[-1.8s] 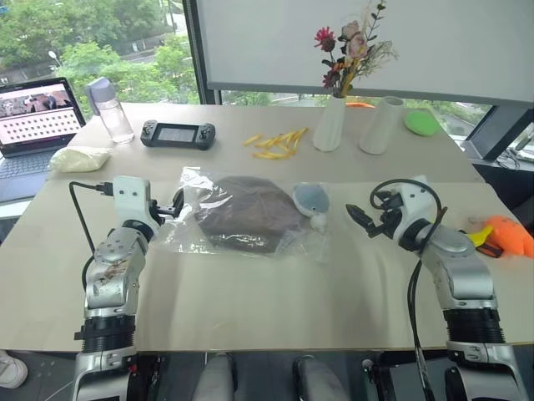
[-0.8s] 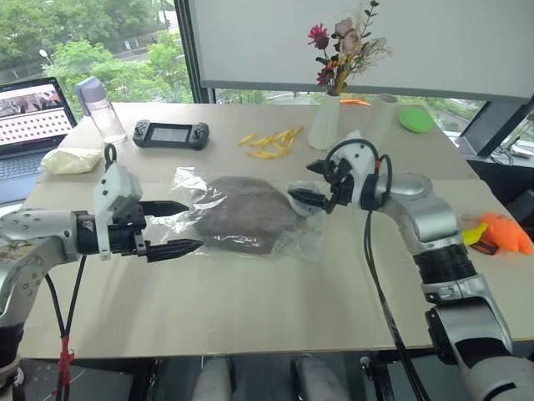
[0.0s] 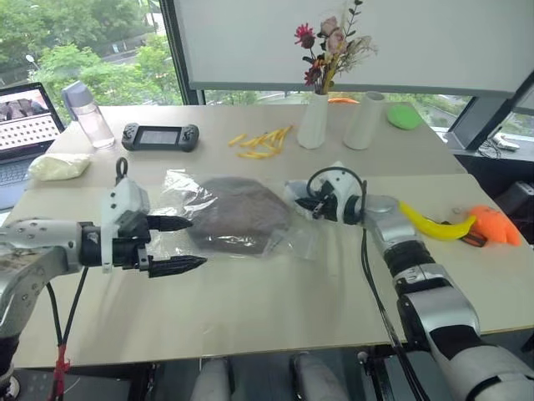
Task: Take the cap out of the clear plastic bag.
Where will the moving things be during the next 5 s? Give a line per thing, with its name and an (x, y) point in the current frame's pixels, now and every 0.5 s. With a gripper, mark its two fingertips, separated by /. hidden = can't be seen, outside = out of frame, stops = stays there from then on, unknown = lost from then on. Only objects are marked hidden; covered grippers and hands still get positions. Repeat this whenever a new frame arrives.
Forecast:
brown cap: (239, 216) (239, 214) (239, 214) (244, 213) (248, 212) (254, 210) (250, 196) (247, 193) (231, 191) (172, 163) (179, 162)
clear plastic bag: (234, 217) (234, 216) (235, 216) (242, 215) (247, 213) (251, 210) (248, 198) (249, 197) (224, 192) (167, 169) (171, 165)
blue-gray plush toy: (303, 200) hidden (409, 190) hidden hidden (426, 196) (423, 196) (424, 196) (422, 196) (430, 198) (433, 199)
left gripper: (193, 224)/(208, 260) (205, 233)/(219, 268) (198, 229)/(213, 262) (201, 229)/(213, 262) (235, 225)/(241, 256) (261, 223)/(263, 242) (247, 212)/(248, 219) (242, 220)/(244, 223) (204, 209)/(207, 212) (165, 177)/(168, 180) (178, 169)/(180, 171)
right gripper: (305, 194)/(295, 200) (411, 165)/(407, 171) (408, 158)/(392, 166) (357, 168)/(340, 191) (329, 186)/(312, 218) (333, 189)/(313, 222) (336, 204)/(320, 237) (355, 226)/(341, 256) (356, 228)/(341, 259) (350, 221)/(335, 251) (350, 216)/(335, 246)

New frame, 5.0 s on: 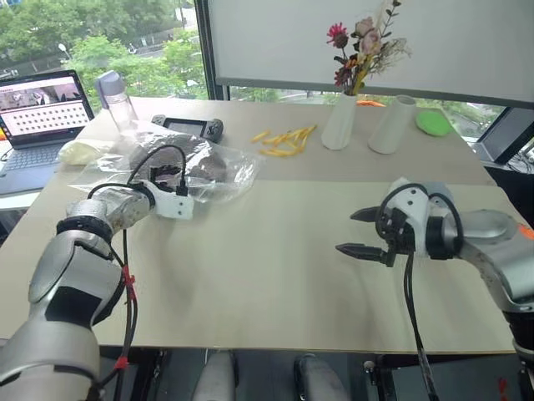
brown cap: (179, 162) (202, 170) (224, 179) (252, 191) (276, 202) (271, 200) (264, 199) (268, 199) (270, 200) stops
clear plastic bag: (171, 165) (196, 173) (222, 181) (248, 195) (269, 207) (264, 205) (257, 203) (260, 204) (262, 203) stops
blue-gray plush toy: (433, 199) (435, 200) (436, 201) hidden hidden hidden (416, 195) (419, 196) stops
left gripper: (178, 169)/(180, 171) (198, 181)/(201, 183) (219, 192)/(221, 196) (234, 206)/(237, 209) (239, 211)/(242, 215) (216, 182)/(227, 200) (220, 164)/(235, 193) (240, 200)/(244, 236) (256, 215)/(254, 250) (275, 189)/(275, 207) (290, 171)/(291, 179)
right gripper: (350, 216)/(335, 246) (353, 213)/(337, 242) (357, 209)/(340, 237) (365, 205)/(346, 234) (377, 203)/(355, 231) (362, 205)/(344, 234) (348, 216)/(333, 246) (347, 222)/(331, 251) (347, 226)/(329, 252) (341, 231)/(320, 249) (340, 238)/(315, 248)

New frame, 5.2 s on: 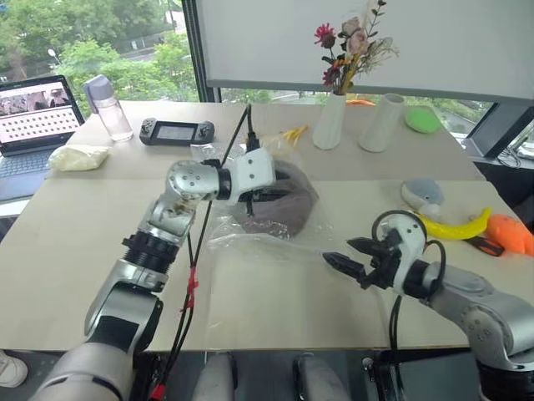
brown cap: (274, 199) (271, 198) (271, 198) (273, 197) (275, 194) (272, 190) (268, 187) stops
clear plastic bag: (264, 200) (262, 199) (263, 198) (263, 196) (262, 192) (261, 188) (258, 187) (256, 186) (257, 185) stops
left gripper: (290, 176)/(290, 193) (285, 206)/(277, 249) (285, 225)/(276, 251) (282, 217)/(281, 221) (288, 193)/(288, 197) (296, 163)/(296, 166) (291, 156)/(290, 175) (283, 181)/(278, 222) (286, 208)/(280, 237) (282, 206)/(282, 211) (284, 181)/(284, 185)
right gripper: (346, 241)/(322, 254) (364, 234)/(340, 250) (365, 234)/(340, 249) (368, 233)/(342, 249) (349, 229)/(327, 241) (299, 219)/(291, 225) (283, 212)/(280, 215) stops

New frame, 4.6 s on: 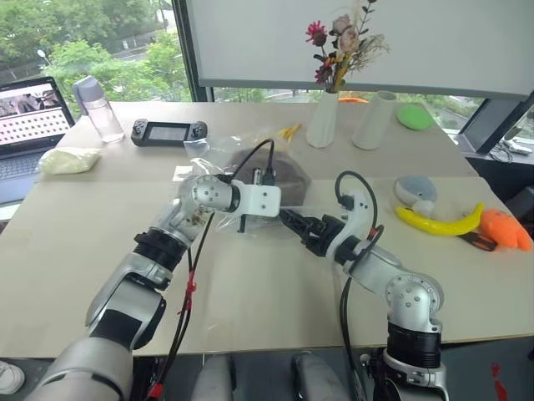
brown cap: (266, 185) (266, 183) (266, 181) (266, 181) (262, 182) (263, 185) (272, 192) (302, 213) (317, 198) (424, 84) (377, 103)
clear plastic bag: (257, 185) (260, 182) (263, 180) (266, 180) (265, 180) (266, 181) (271, 184) (286, 193) (282, 192) (280, 185) (280, 185)
left gripper: (283, 206)/(283, 210) (284, 175)/(284, 179) (286, 149)/(286, 152) (293, 145)/(293, 148) (294, 151)/(294, 155) (295, 155)/(295, 158) (296, 159)/(296, 163) (296, 165)/(296, 168) (297, 165)/(297, 168) (294, 169)/(294, 172) (285, 197)/(285, 201)
right gripper: (281, 210)/(278, 212) (281, 209)/(277, 212) (280, 208)/(278, 212) (281, 200)/(284, 207) (282, 195)/(286, 201) (285, 198)/(286, 204) (299, 206)/(296, 211) (341, 228)/(337, 232) (358, 220)/(356, 224) (467, 155)/(463, 161) (340, 156)/(336, 160)

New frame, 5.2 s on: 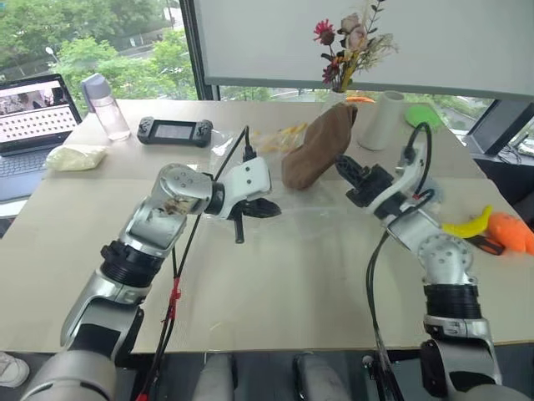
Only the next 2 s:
brown cap: (320, 147) (335, 173) (328, 172) (329, 172) (334, 173)
left gripper: (281, 210)/(281, 213) (285, 200)/(285, 203) (280, 200)/(291, 221) (249, 140)/(265, 145) (158, 200)/(163, 207)
right gripper: (340, 156)/(336, 160) (372, 203)/(370, 210) (395, 185)/(393, 192) (370, 178)/(368, 185) (358, 210)/(355, 215)

